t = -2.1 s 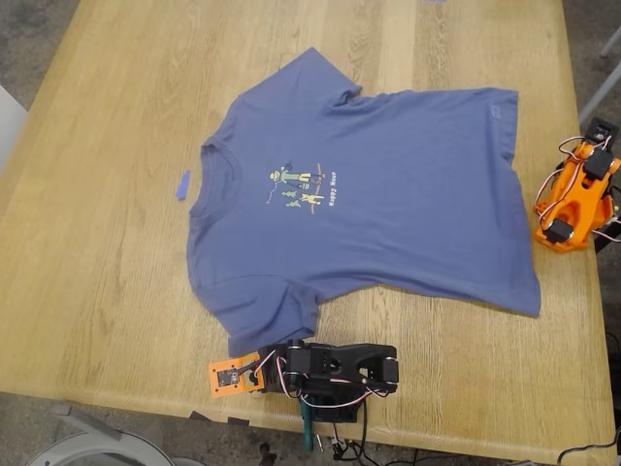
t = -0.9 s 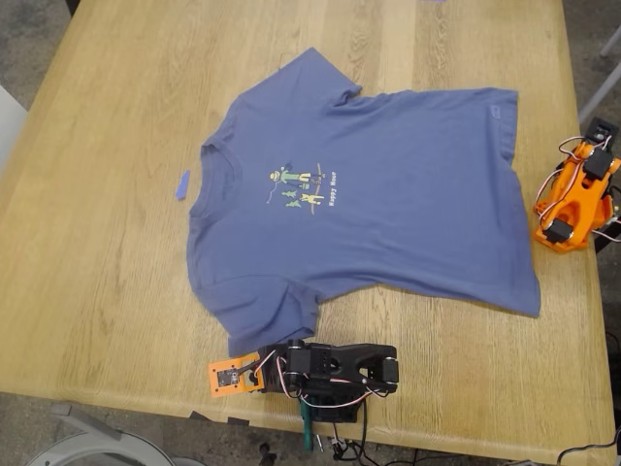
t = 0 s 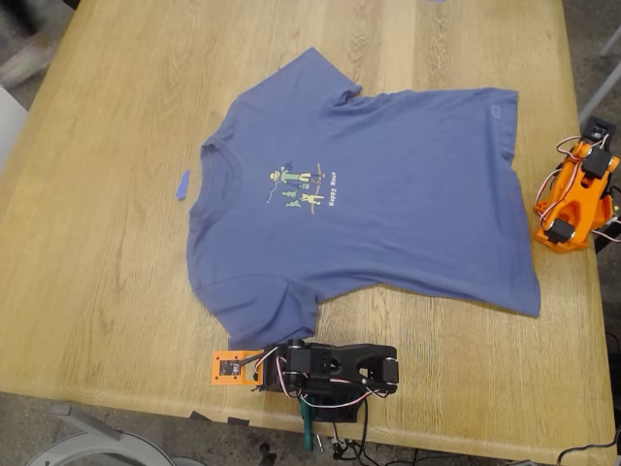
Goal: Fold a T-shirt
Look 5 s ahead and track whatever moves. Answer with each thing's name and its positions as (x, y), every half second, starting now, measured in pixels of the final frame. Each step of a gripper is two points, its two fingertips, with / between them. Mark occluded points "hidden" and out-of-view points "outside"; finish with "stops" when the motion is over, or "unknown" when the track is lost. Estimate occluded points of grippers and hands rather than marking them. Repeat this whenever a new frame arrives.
left gripper: (262, 382)/(262, 371) (244, 378)/(244, 369) (231, 365)/(235, 347) (223, 355)/(234, 320) (195, 321)/(217, 280) (198, 277)/(225, 241) (191, 267)/(221, 234) (183, 257)/(216, 228) (180, 249)/(215, 226) (183, 240)/(215, 223) (190, 234)/(214, 222)
right gripper: (570, 157)/(575, 153) (557, 149)/(563, 144) (544, 110)/(553, 103) (497, 141)/(518, 121) (448, 164)/(459, 139) (415, 192)/(419, 164) (402, 203)/(405, 175) (390, 214)/(390, 186) (383, 225)/(382, 197) (375, 230)/(377, 203) (370, 234)/(372, 208)

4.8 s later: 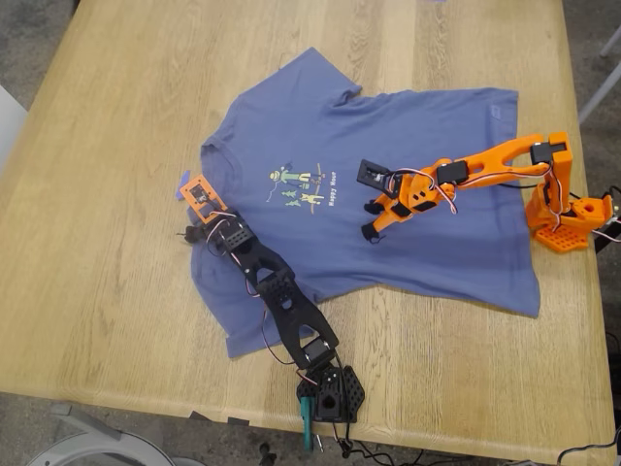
blue T-shirt: (351, 197) (352, 197) (353, 197) (353, 197) (354, 197) (356, 198) (359, 199) (363, 201) (369, 202) (372, 202) (376, 193)
left gripper: (189, 234)/(215, 221) (191, 234)/(212, 223) (196, 231)/(210, 223) (200, 229)/(210, 223) (202, 227)/(211, 221) (210, 225)/(218, 220) (224, 226)/(233, 221) (239, 226)/(247, 221) (259, 222)/(267, 219) (271, 217)/(280, 214) (294, 209)/(303, 207)
right gripper: (368, 233)/(370, 207) (373, 235)/(375, 210) (375, 234)/(378, 211) (375, 239)/(378, 216) (373, 244)/(376, 221) (371, 247)/(374, 226) (368, 251)/(372, 233) (366, 255)/(369, 240) (368, 251)/(369, 241) (371, 242)/(371, 234) (370, 205)/(372, 198)

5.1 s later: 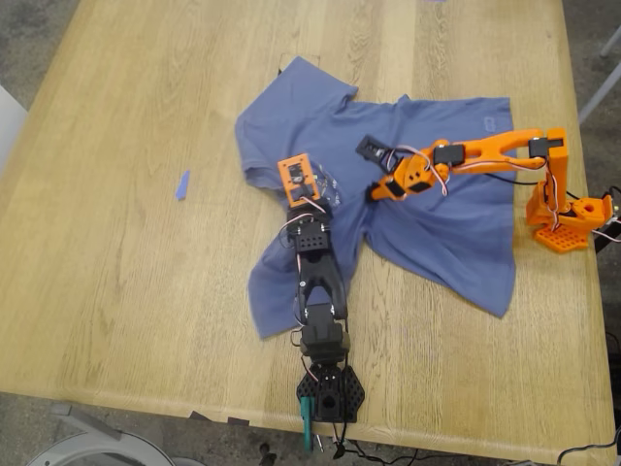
blue T-shirt: (377, 190) (395, 176) (406, 172) (415, 171) (421, 170) stops
left gripper: (299, 207)/(308, 205) (340, 199)/(348, 199) (397, 195)/(405, 197) (440, 198)/(448, 202) (466, 209)/(474, 215) (472, 217)/(487, 233) (462, 214)/(500, 254) (468, 208)/(500, 254) (475, 208)/(489, 238) (473, 210)/(480, 226) (465, 208)/(471, 215)
right gripper: (370, 196)/(372, 189) (381, 156)/(383, 149) (391, 137)/(392, 130) (407, 126)/(408, 120) (420, 126)/(421, 120) (429, 128)/(430, 122) (435, 129)/(436, 122) (439, 132)/(440, 125) stops

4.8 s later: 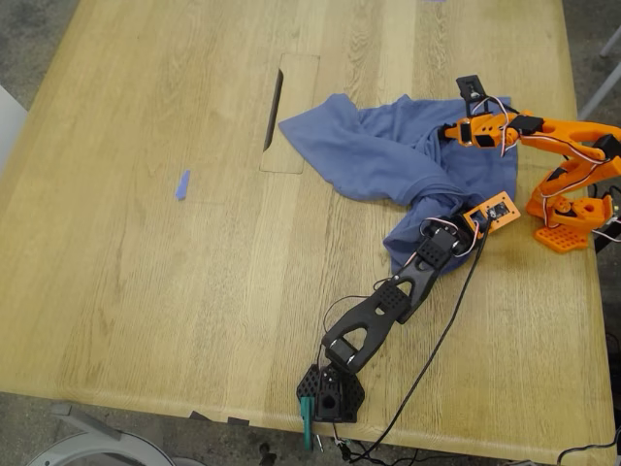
blue T-shirt: (422, 171) (419, 169) (408, 165) (400, 160) (400, 155) (409, 151) (431, 145) (455, 143) (473, 140) (494, 144) (516, 147)
left gripper: (470, 212)/(475, 219) (457, 202)/(463, 209) (436, 188)/(443, 194) (417, 173)/(425, 178) (407, 154)/(416, 158) (408, 127)/(419, 133) (408, 103)/(421, 110) (407, 106)/(423, 114) (417, 113)/(433, 122) (446, 132)/(461, 143) (468, 154)/(482, 167)
right gripper: (441, 135)/(442, 128) (440, 130)/(441, 123) (439, 124)/(441, 117) (438, 115)/(440, 109) (437, 94)/(440, 87) (448, 66)/(452, 58) (478, 37)/(485, 29) (516, 22)/(524, 14) (548, 17)/(556, 9) (578, 16)/(586, 8) (601, 27)/(608, 19)

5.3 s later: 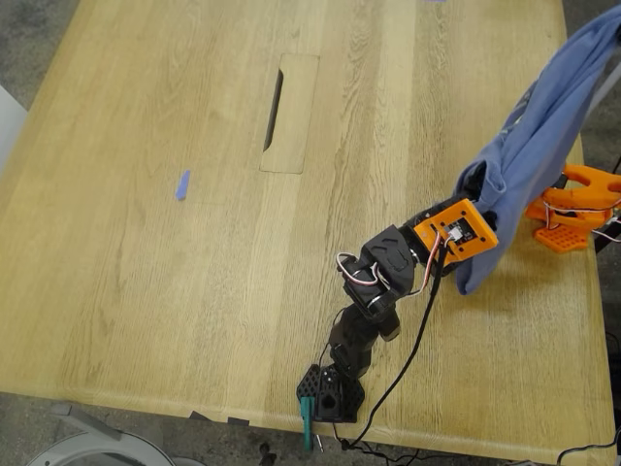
blue T-shirt: (530, 148) (506, 175) (474, 189) (447, 214) (433, 212) (418, 209) (410, 205) (401, 202) (393, 199) (390, 198) (388, 197)
left gripper: (480, 166)/(493, 181) (475, 184)/(485, 197) (448, 200)/(459, 209) (409, 211)/(420, 217) (382, 199)/(392, 203) (339, 178)/(348, 179) (323, 176)/(332, 176) (308, 174)/(317, 173) (292, 172)/(301, 170) stops
right gripper: (615, 35)/(619, 27) (583, 56)/(590, 48) (546, 75)/(552, 66) (506, 99)/(510, 90) (450, 106)/(455, 97) (436, 109)/(441, 101) (418, 107)/(422, 99) (399, 105)/(404, 98) (381, 104)/(386, 96) (379, 101)/(383, 93) (376, 97)/(379, 90)

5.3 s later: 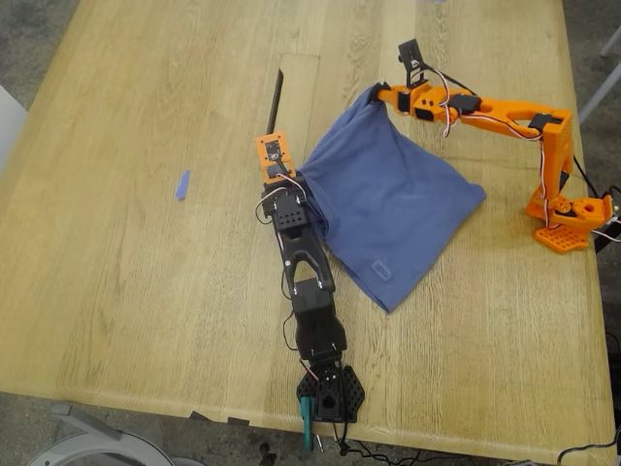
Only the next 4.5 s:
blue T-shirt: (386, 196) (394, 197) (394, 207) (399, 213) (403, 219) (406, 224) stops
left gripper: (287, 176)/(296, 174) (304, 180)/(312, 178) (322, 202)/(331, 202) (340, 222)/(350, 223) (360, 243)/(369, 245) (380, 262)/(389, 266) (396, 274)/(404, 280) (401, 282)/(409, 288) (381, 270)/(414, 297) (378, 266)/(423, 306)
right gripper: (375, 95)/(377, 88) (382, 90)/(384, 84) (408, 104)/(407, 96) (435, 125)/(431, 118) (455, 146)/(451, 140) (469, 166)/(465, 159) (474, 184)/(470, 178) (478, 194)/(475, 187) (478, 203)/(477, 194) (480, 206)/(487, 189)

